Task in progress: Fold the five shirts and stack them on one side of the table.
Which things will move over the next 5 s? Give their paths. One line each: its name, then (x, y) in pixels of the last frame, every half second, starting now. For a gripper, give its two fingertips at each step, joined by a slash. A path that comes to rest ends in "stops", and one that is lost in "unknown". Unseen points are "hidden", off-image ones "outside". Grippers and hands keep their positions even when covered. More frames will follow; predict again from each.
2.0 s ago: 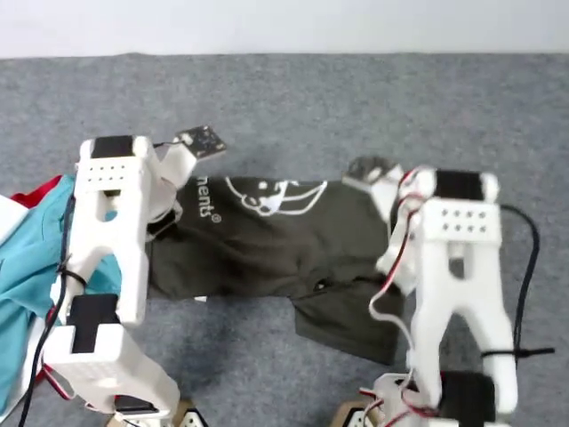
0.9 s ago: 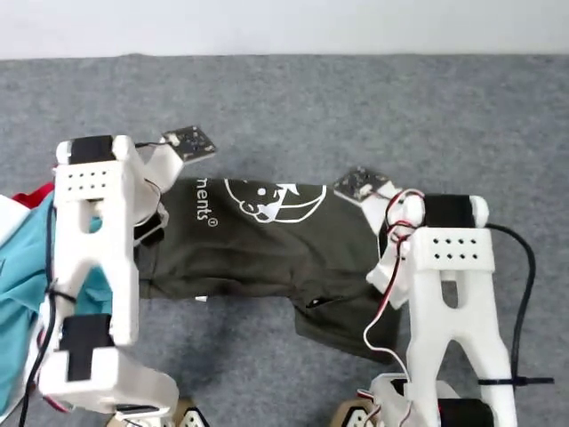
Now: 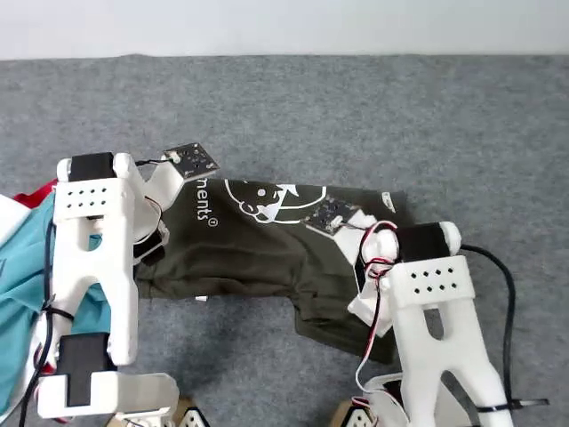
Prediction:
left gripper: (149, 263)/(142, 260) (149, 263)/(142, 260) (140, 243)/(131, 240) (130, 258)/(120, 254) (124, 267)/(114, 262) (124, 267)/(114, 262) (138, 264)/(128, 258) (225, 274)/(217, 259) (304, 300)/(299, 278) (349, 324)/(345, 292) (353, 315)/(351, 299)
right gripper: (373, 313)/(382, 308) (375, 315)/(384, 310) (375, 258)/(386, 253) (385, 229)/(397, 226) (393, 212)/(404, 211) (390, 208)/(400, 208) (403, 193)/(415, 192) (486, 198)/(500, 201) outside outside outside

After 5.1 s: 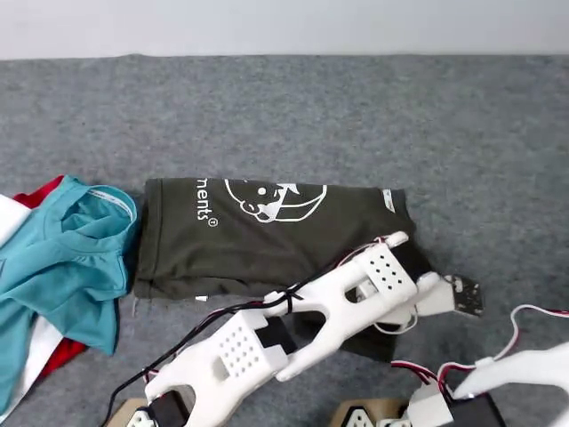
left gripper: (354, 313)/(352, 301) (357, 279)/(355, 272) (349, 246)/(344, 239) (336, 226)/(331, 221) (315, 212)/(309, 206) (320, 210)/(315, 205) (292, 205)/(284, 199) (290, 194)/(274, 185) (318, 229)/(304, 215) (310, 242)/(298, 228) (282, 212)/(267, 201)

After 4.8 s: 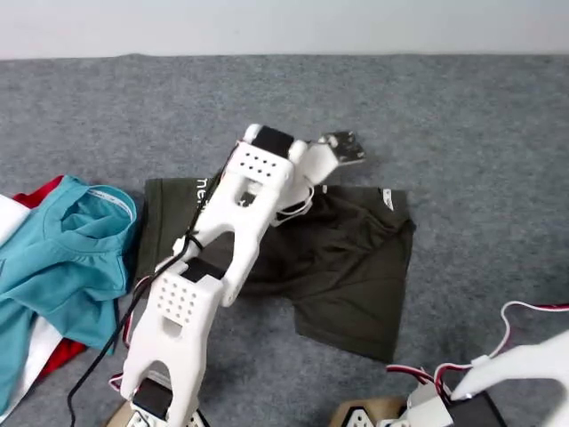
left gripper: (283, 226)/(269, 215) (281, 190)/(265, 180) (153, 210)/(133, 205) (136, 241)/(118, 236) (126, 260)/(108, 254) (126, 260)/(108, 254) (126, 260)/(108, 254) (126, 260)/(108, 254) (136, 262)/(117, 257) (150, 271)/(131, 265) (159, 278)/(141, 271)
right gripper: outside (530, 267)/(542, 270) (414, 237)/(427, 230) (384, 234)/(397, 227) (366, 234)/(377, 228) (378, 239)/(387, 234) (399, 240)/(408, 236) (410, 234)/(419, 231) (385, 223)/(397, 220) (364, 213)/(378, 208) (399, 212)/(413, 208)

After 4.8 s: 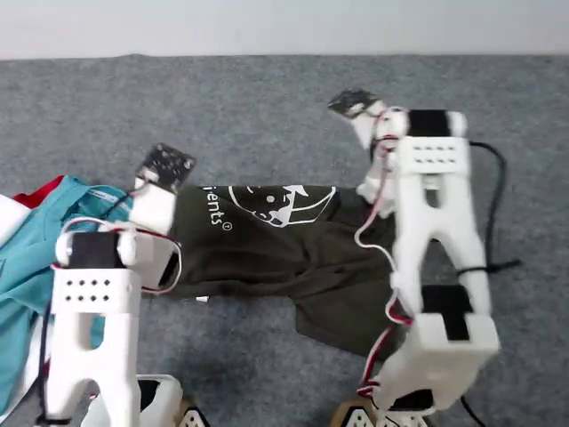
left gripper: (156, 279)/(139, 272) (163, 275)/(144, 268) (169, 271)/(150, 264) (168, 273)/(153, 266) (164, 275)/(154, 270) (158, 281)/(149, 276) (150, 288)/(141, 282) (149, 279)/(136, 273) (153, 232)/(137, 226) (170, 210)/(156, 205) (180, 199)/(167, 195)
right gripper: (377, 210)/(391, 205) (433, 214)/(447, 212) (488, 218)/(503, 219) (500, 219)/(514, 221) (500, 219)/(514, 221) (500, 219)/(514, 221) (500, 219)/(514, 221) (492, 221)/(506, 222) (447, 224)/(462, 223) (382, 213)/(396, 209) (363, 235)/(377, 231)

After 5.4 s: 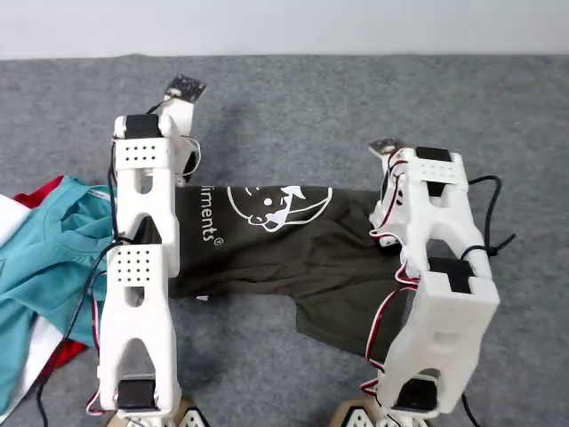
left gripper: (180, 189)/(165, 185) (181, 167)/(167, 164) (180, 215)/(166, 211) (180, 242)/(166, 238) (181, 238)/(167, 234) (182, 234)/(168, 229) (190, 230)/(175, 224) (206, 226)/(190, 221) (242, 227)/(228, 221) (279, 229)/(266, 221) (311, 228)/(301, 219)
right gripper: (386, 247)/(397, 244) (368, 231)/(380, 226) (373, 244)/(384, 239) (375, 246)/(386, 242) (375, 233)/(387, 228) (375, 220)/(387, 215) (380, 209)/(392, 204) (391, 201)/(404, 197) (446, 207)/(458, 207) (500, 214)/(512, 217) (544, 219)/(555, 224)

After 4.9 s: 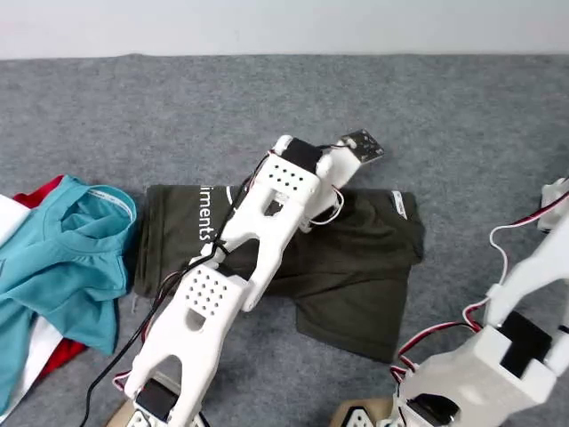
dark olive printed T-shirt: (289, 254) (289, 254) (289, 254) (289, 254) (289, 254) (289, 254) (289, 254) (289, 254) (289, 254) (287, 250) (282, 244)
left gripper: (308, 230)/(297, 221) (326, 223)/(316, 213) (341, 218)/(331, 207) (353, 229)/(342, 218) (371, 211)/(361, 201) (375, 223)/(366, 211) (363, 292)/(356, 272) (357, 361)/(352, 326) (354, 359)/(351, 342) (373, 327)/(371, 320) (356, 280)/(352, 273)

